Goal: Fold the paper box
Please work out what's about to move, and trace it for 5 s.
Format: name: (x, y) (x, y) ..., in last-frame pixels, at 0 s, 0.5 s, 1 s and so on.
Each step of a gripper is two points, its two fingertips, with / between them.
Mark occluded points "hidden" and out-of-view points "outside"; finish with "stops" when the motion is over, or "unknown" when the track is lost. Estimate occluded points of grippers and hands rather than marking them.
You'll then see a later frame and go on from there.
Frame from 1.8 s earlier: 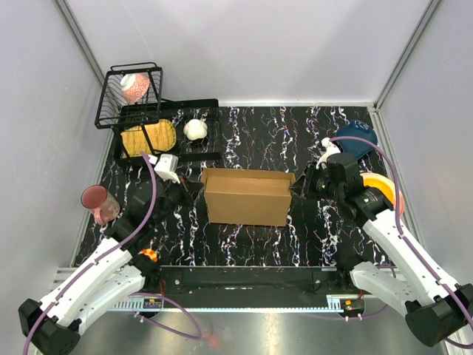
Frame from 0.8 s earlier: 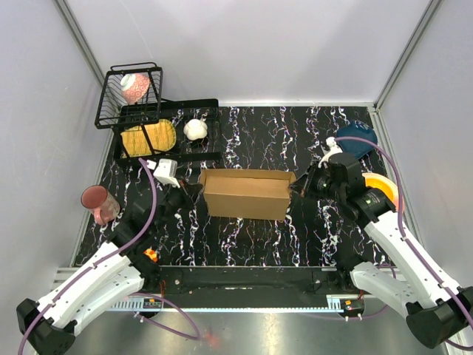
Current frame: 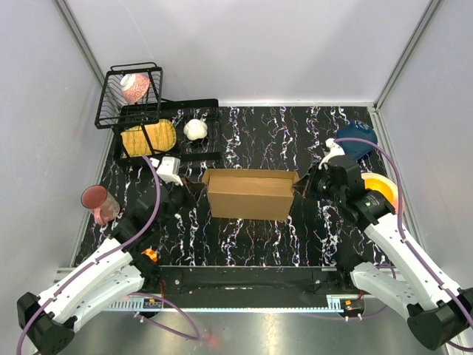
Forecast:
robot's left gripper: (203, 183)/(203, 183) (203, 182)/(203, 182) (204, 181)/(204, 181) (212, 179)/(212, 179) (214, 179)/(214, 179) (212, 182)/(212, 182) (211, 182)/(211, 182) (209, 185)/(209, 185) stops
robot's right gripper: (295, 185)/(295, 185) (297, 184)/(297, 184) (298, 184)/(298, 184) (301, 184)/(301, 184) (301, 183)/(301, 183) (301, 183)/(301, 183) (301, 184)/(301, 184) (298, 190)/(308, 191) (300, 179)/(312, 179) (295, 180)/(301, 180) (297, 180)/(297, 180)

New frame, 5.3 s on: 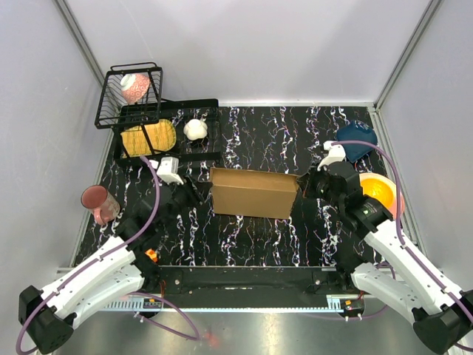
robot's left gripper: (202, 182)/(211, 182) (202, 176)/(210, 176) (206, 173)/(212, 174) (211, 170)/(211, 170) (211, 172)/(211, 172) (210, 177)/(210, 177) stops
robot's right gripper: (298, 179)/(298, 179) (297, 179)/(297, 179) (297, 180)/(297, 180) (297, 180)/(297, 180) (296, 180)/(296, 180) (294, 189)/(304, 190) (298, 185)/(304, 185) (297, 183)/(298, 183) (296, 186)/(296, 186) (302, 173)/(308, 174) (281, 180)/(281, 180)

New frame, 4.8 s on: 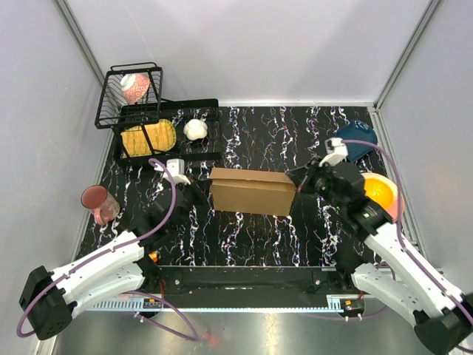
brown cardboard box: (252, 192) (251, 192) (251, 192) (251, 192) (252, 193) (252, 194) (254, 203) (259, 228) (260, 228) (261, 219) (258, 207)
robot's left gripper: (209, 180)/(210, 180) (192, 185)/(205, 184) (201, 163)/(201, 163) (217, 166)/(217, 166) (218, 174)/(218, 174) (216, 175)/(216, 175) (220, 201)/(220, 201) (193, 204)/(203, 202) (204, 228)/(216, 224) (207, 223)/(219, 219) (206, 197)/(218, 192)
robot's right gripper: (287, 172)/(287, 172) (280, 180)/(280, 180) (281, 180)/(281, 180) (281, 181)/(281, 181) (283, 181)/(283, 181) (285, 185)/(285, 185) (284, 200)/(285, 200) (288, 208)/(297, 210) (290, 221)/(304, 227) (287, 212)/(299, 218) (287, 207)/(299, 216)

